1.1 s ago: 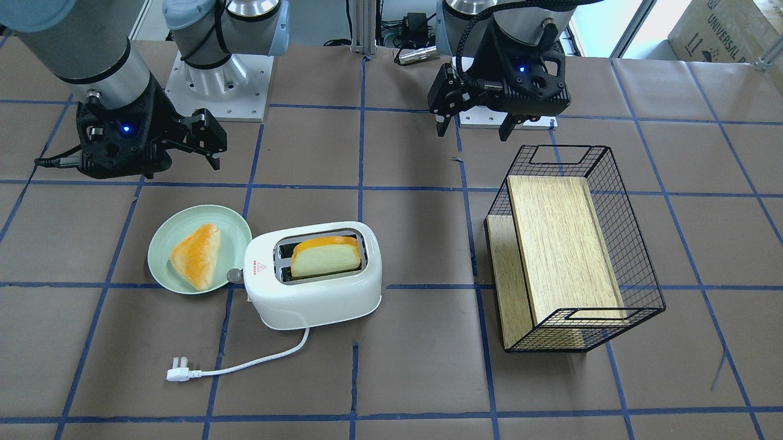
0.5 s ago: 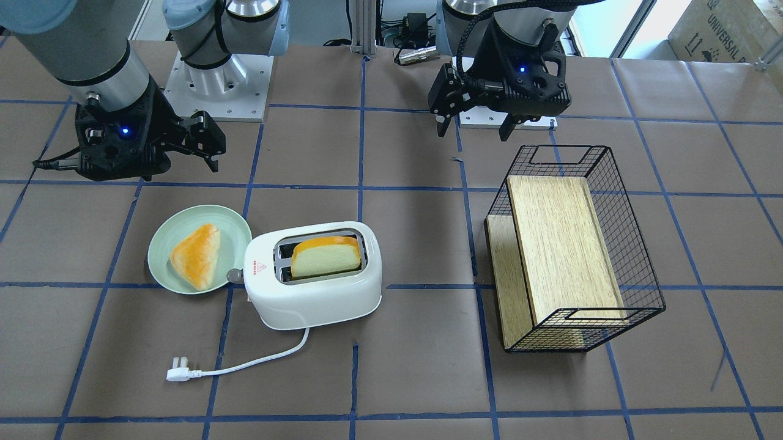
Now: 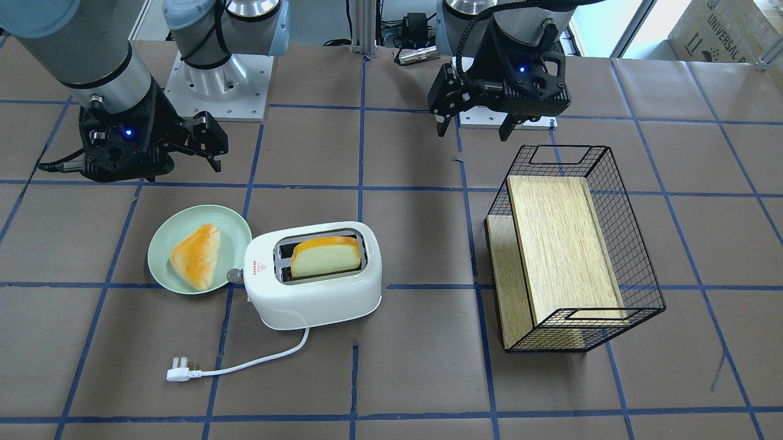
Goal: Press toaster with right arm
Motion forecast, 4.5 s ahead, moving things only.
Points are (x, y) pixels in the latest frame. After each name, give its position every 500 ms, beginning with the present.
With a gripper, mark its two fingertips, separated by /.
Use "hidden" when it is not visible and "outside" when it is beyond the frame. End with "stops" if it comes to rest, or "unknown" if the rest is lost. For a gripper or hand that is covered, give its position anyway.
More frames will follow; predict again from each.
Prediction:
bread slice with orange crust: (325, 260) (325, 260) (325, 260) (325, 260) (326, 262) (326, 269) (327, 273) (327, 275) (327, 277) (327, 271)
left gripper: (219, 171)/(152, 180) (211, 200)/(170, 209) (203, 228)/(187, 238) (216, 250)/(207, 256) (230, 268)/(223, 270) (235, 278)/(227, 280) (237, 283)/(229, 285) (238, 286)/(230, 288) (239, 288)/(231, 291) (235, 281)/(228, 284)

